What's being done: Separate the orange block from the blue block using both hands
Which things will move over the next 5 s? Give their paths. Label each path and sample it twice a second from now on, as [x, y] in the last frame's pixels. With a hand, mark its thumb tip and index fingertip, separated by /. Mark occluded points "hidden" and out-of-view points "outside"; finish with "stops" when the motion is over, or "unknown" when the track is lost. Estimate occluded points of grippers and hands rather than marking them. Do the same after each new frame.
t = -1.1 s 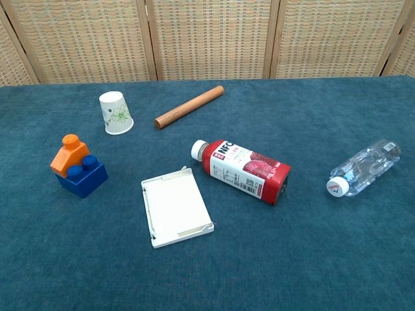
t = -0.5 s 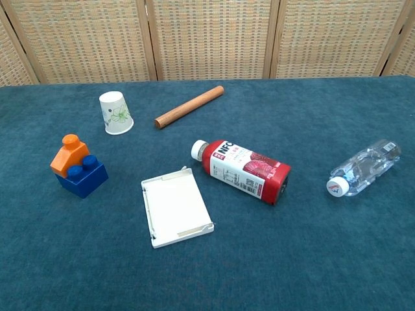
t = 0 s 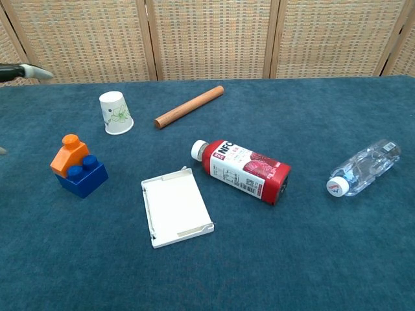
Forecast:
orange block: [70, 156] [70, 156] [70, 156] [71, 154] [61, 121] [61, 68] [123, 49] [179, 44] [206, 38] [211, 40] [209, 38]
blue block: [82, 176] [82, 176] [82, 176] [83, 174] [80, 138] [89, 73] [148, 37] [206, 28] [234, 22] [239, 22] [236, 16]
left robot hand: [5, 152]/[52, 76] [43, 170]/[93, 108] [56, 173]/[97, 128] [59, 171]/[87, 137] [53, 140]/[75, 107] [62, 84]/[70, 53] [125, 49]/[121, 42] [183, 41]/[176, 41] [210, 35]/[202, 39] [216, 36]/[207, 40] [214, 30]/[206, 37]
right robot hand: outside outside outside outside outside outside outside [334, 62]/[343, 0] [281, 54]/[277, 0] [261, 49]/[250, 0] [251, 42]/[239, 0]

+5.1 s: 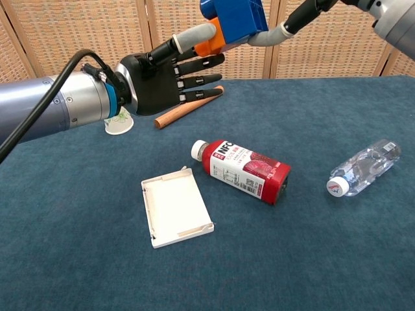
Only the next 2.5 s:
orange block: [209, 38] [171, 23] [110, 51] [68, 114] [52, 164] [47, 192]
blue block: [236, 14] [261, 1] [300, 62] [304, 116] [295, 132] [292, 137]
left robot hand: [214, 29]/[206, 36] [168, 18]/[161, 24] [105, 60]/[108, 41] [51, 117]/[65, 68] outside outside
right robot hand: [250, 41]/[237, 0] [272, 15]/[258, 0] [314, 80]/[291, 47] [335, 121]/[298, 69] outside outside

